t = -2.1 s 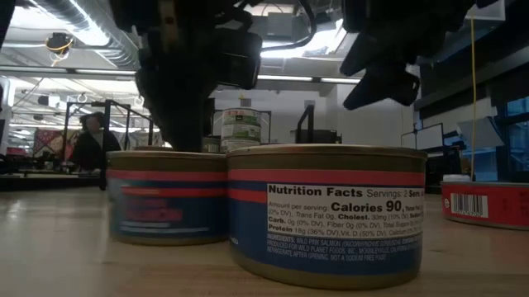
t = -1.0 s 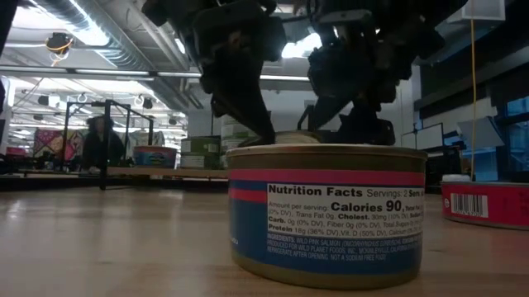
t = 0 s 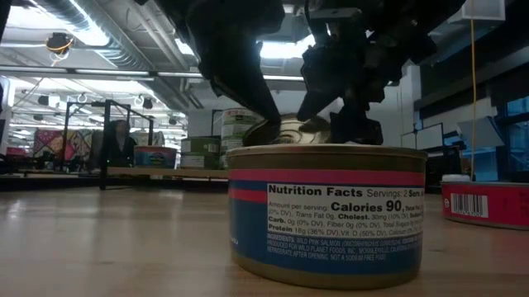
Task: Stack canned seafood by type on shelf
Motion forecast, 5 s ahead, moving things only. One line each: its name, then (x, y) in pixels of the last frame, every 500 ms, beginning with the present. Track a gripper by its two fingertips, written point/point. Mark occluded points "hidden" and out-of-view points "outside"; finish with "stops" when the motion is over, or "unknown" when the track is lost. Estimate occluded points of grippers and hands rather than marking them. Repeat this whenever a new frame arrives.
blue and pink salmon can: (286, 151) (284, 145) (280, 137) (270, 108) (257, 66) (244, 24) (243, 11) (245, 6) stops
robot's left gripper: (276, 118)/(276, 117) (278, 114)/(278, 114) (278, 113)/(278, 113) (251, 54)/(235, 53) outside/(217, 15) outside outside outside outside outside outside
robot's right gripper: (300, 119)/(313, 150) (299, 120)/(310, 153) (299, 123)/(307, 148) (276, 87)/(286, 117) (263, 48)/(269, 74) (258, 26)/(260, 50) (260, 12)/(260, 36) outside/(263, 22) stops

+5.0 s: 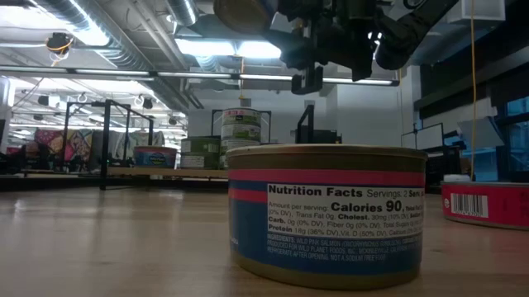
blue and pink salmon can: (246, 3) (247, 3) (248, 3) (248, 4) (247, 4) (247, 3) (247, 2) (240, 4) (207, 20) (157, 66) (148, 105)
robot's left gripper: outside outside outside outside outside outside outside outside outside/(202, 16) (167, 54)/(159, 68) (153, 96)/(147, 109)
robot's right gripper: outside/(262, 24) (264, 0)/(262, 25) outside/(264, 23) outside/(263, 23) outside/(263, 23) outside/(263, 22) outside/(262, 19) outside/(260, 27) outside/(257, 26) outside/(257, 7) outside

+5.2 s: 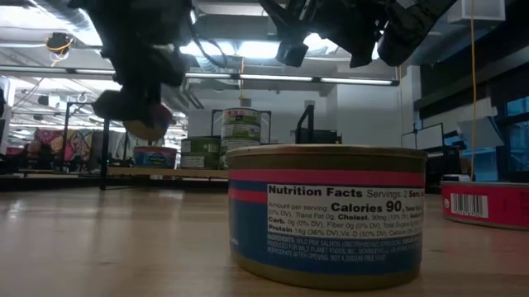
blue and pink salmon can: (147, 120) (156, 130) (154, 130) (153, 132) (154, 134) (155, 136) (155, 137) (155, 137) (155, 137) (155, 137) hidden
robot's left gripper: (159, 111)/(152, 124) (168, 124)/(162, 136) (168, 127)/(162, 140) (169, 126)/(164, 141) (175, 127)/(170, 142) (177, 129)/(171, 143) (197, 92)/(197, 103) (223, 53)/(237, 21) (219, 91)/(252, 24) (229, 153)/(275, 68) (210, 198)/(256, 134)
robot's right gripper: outside outside/(255, 10) outside/(255, 17) outside/(255, 17) outside/(255, 18) outside/(255, 21) outside/(258, 10) (312, 15)/(307, 59) (382, 23)/(362, 68) (384, 24)/(362, 65) (375, 28)/(356, 66)

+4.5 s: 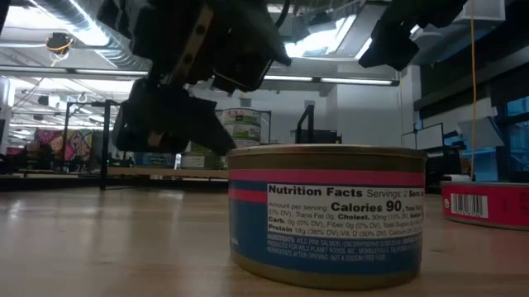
blue and pink salmon can: (326, 216) (328, 216) (322, 216) (318, 184) (318, 154) (316, 156) (314, 158) (315, 158) (279, 169) (254, 167) (242, 167)
robot's left gripper: (229, 153)/(275, 68) (210, 198)/(256, 134) (215, 210)/(245, 173) (230, 189)/(231, 188) (264, 186)/(264, 186) (272, 180)/(272, 180) (270, 184)/(270, 184) (273, 185)/(273, 185) (271, 192)/(271, 192) (274, 193)/(274, 193) (273, 139)/(273, 139)
robot's right gripper: (384, 24)/(362, 65) (375, 28)/(356, 66) (371, 28)/(352, 64) (371, 29)/(352, 64) (378, 35)/(348, 59) (430, 16)/(373, 41) (435, 85)/(365, 88) (429, 74)/(358, 77) (391, 95)/(341, 88) (355, 98)/(313, 91) (354, 106)/(312, 97)

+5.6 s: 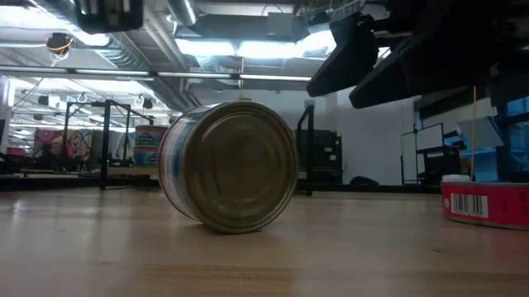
blue and pink salmon can: (229, 167) (226, 167) (228, 167) (228, 167) (227, 167) (227, 167) (227, 167) (227, 167) (228, 167) (230, 167) (220, 150)
robot's left gripper: outside (171, 29)/outside (183, 59)/outside (188, 72)/(203, 3) (213, 62)/outside (182, 105)/(199, 67) (195, 116)/(215, 85) (209, 109)/(233, 76) (216, 138)/(241, 118) (219, 150)/(241, 140) (202, 146)/(210, 143)
robot's right gripper: (352, 102)/(310, 94) (353, 102)/(311, 94) (354, 103)/(311, 95) (354, 103)/(312, 95) (351, 105)/(311, 95) (351, 105)/(312, 98) (351, 104)/(312, 98) (351, 105)/(312, 98) (352, 106)/(313, 100) (355, 111)/(315, 103) (375, 67)/(333, 69)

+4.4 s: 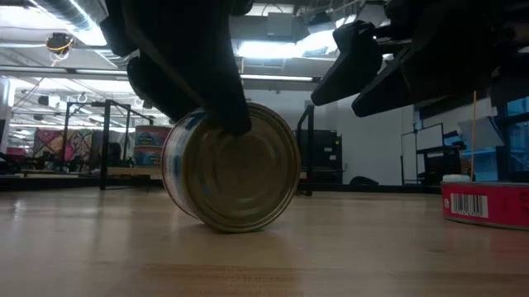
blue and pink salmon can: (231, 167) (229, 167) (182, 80) (181, 89) (179, 96) (163, 91) (152, 102) (158, 110) stops
robot's left gripper: (218, 147)/(239, 135) (216, 152)/(226, 147) (178, 73)/(182, 77) (177, 78)/(178, 88) (178, 88)/(177, 99) (167, 84)/(165, 94) (151, 95)/(148, 106) (160, 104)/(156, 117) stops
robot's right gripper: (355, 111)/(315, 103) (364, 77)/(324, 77) (396, 14)/(354, 27) (401, 4)/(359, 19) (404, 9)/(361, 24) (411, 24)/(369, 38) (404, 10)/(363, 28) stops

